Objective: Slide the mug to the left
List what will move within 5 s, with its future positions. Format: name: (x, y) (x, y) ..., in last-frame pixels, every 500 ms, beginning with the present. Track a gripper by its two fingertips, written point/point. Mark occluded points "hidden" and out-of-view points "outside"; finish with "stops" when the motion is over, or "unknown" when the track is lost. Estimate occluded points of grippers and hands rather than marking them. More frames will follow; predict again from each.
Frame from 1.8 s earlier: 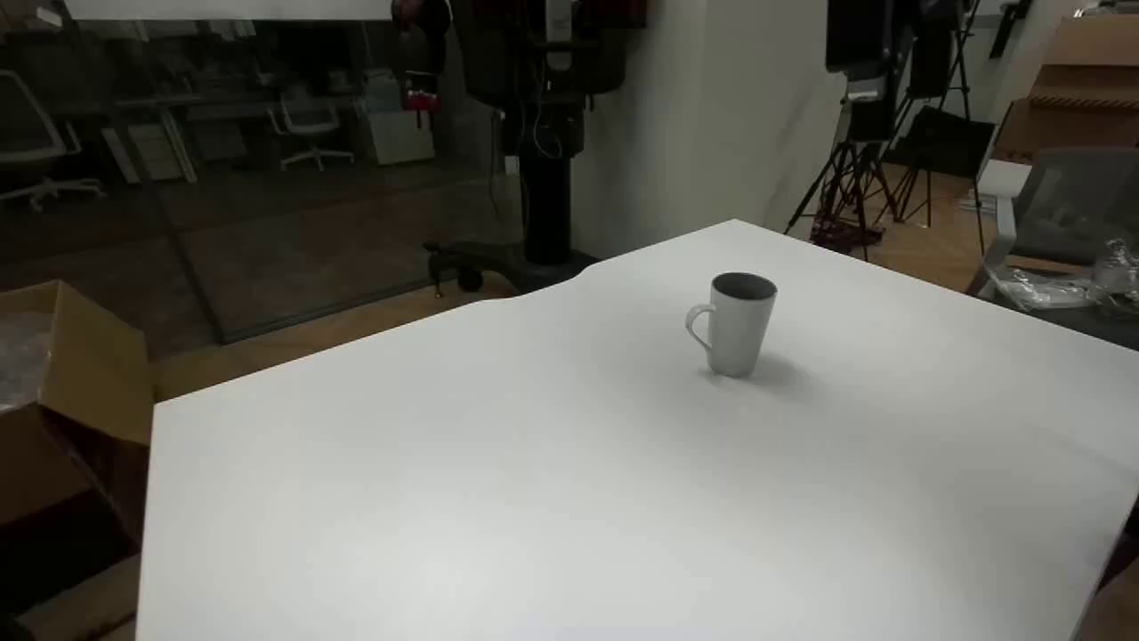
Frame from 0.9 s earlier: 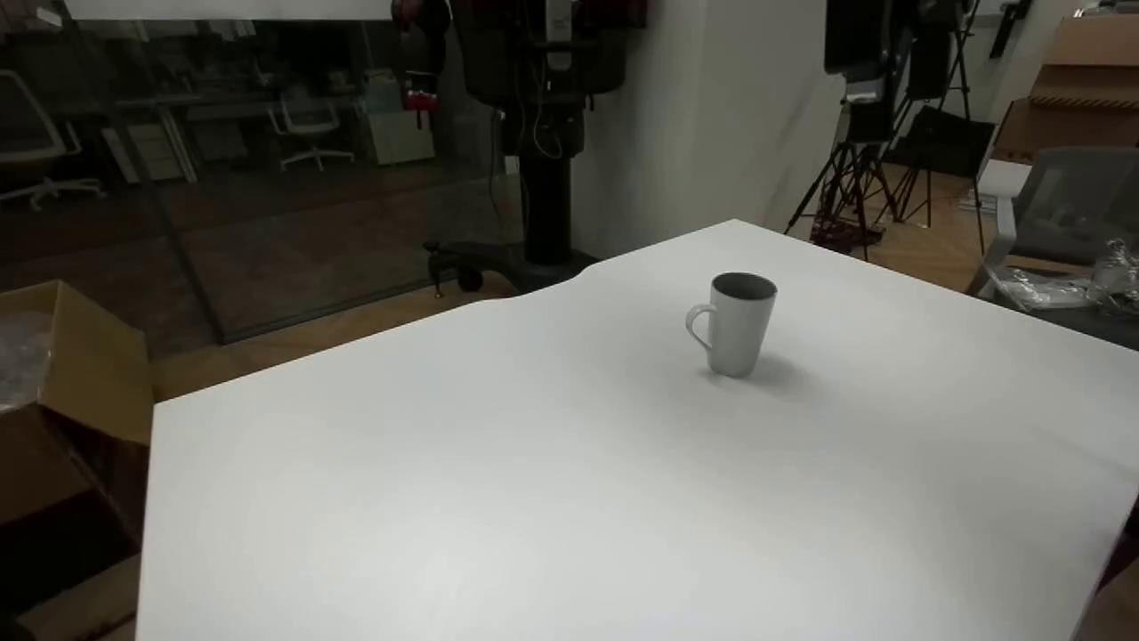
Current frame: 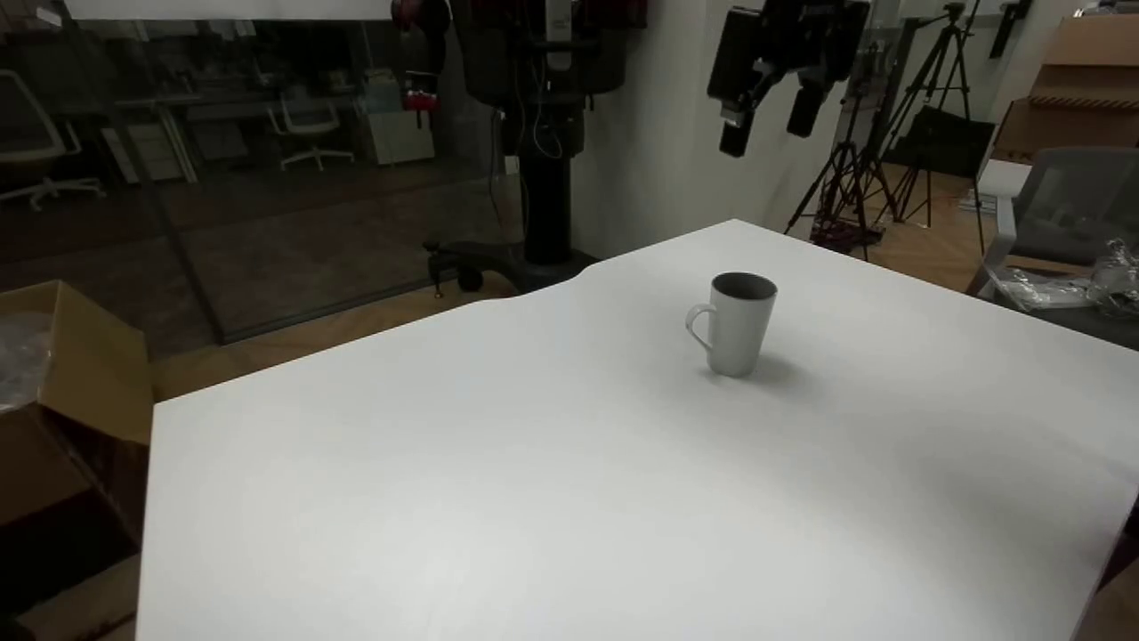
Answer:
gripper: (794, 131)/(732, 150) (791, 142)/(733, 162) (812, 170)/(793, 202) (812, 183)/(806, 216) (787, 207)/(814, 236) (770, 219)/(795, 247) (733, 242)/(747, 267) (721, 270)/(730, 291) (715, 288)/(718, 307) (708, 297)/(707, 307) (699, 296)/(699, 296)

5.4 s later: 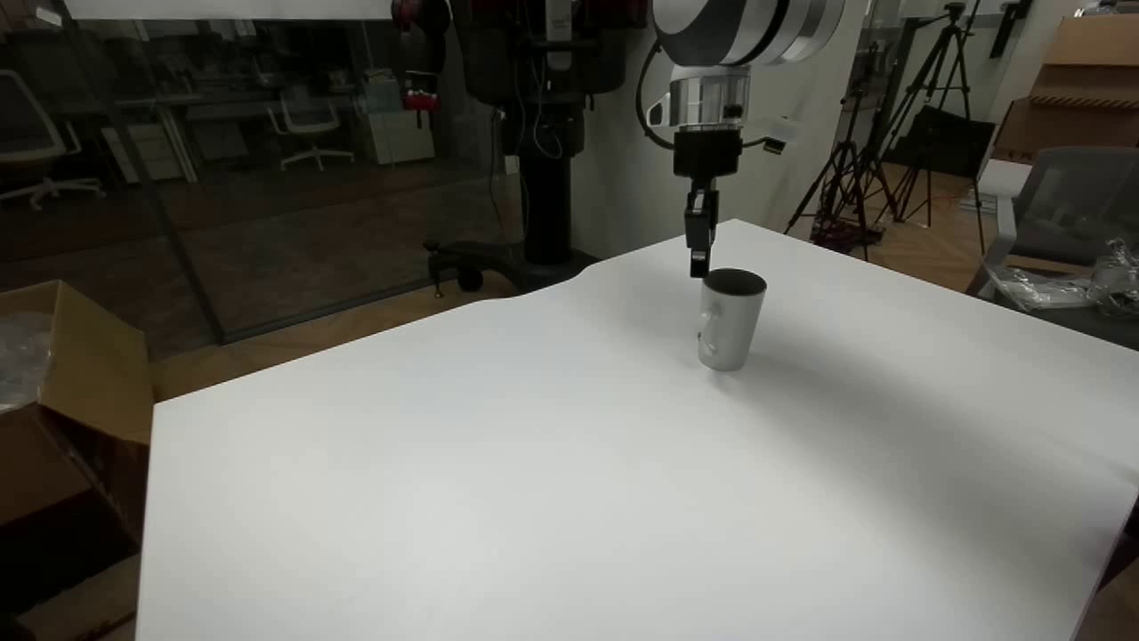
white mug: (730, 319) (730, 319) (730, 319) (730, 319) (730, 319) (722, 322) (698, 331) (674, 340) (641, 345) stops
gripper: (700, 275)/(699, 277) (711, 263)/(708, 269) (722, 265)/(717, 283) (744, 280)/(737, 306) (743, 289)/(738, 309) (739, 301)/(738, 306) (723, 305)/(723, 308) (680, 321)/(680, 325) (646, 328)/(647, 331) (639, 311)/(642, 326) (640, 260)/(645, 293)

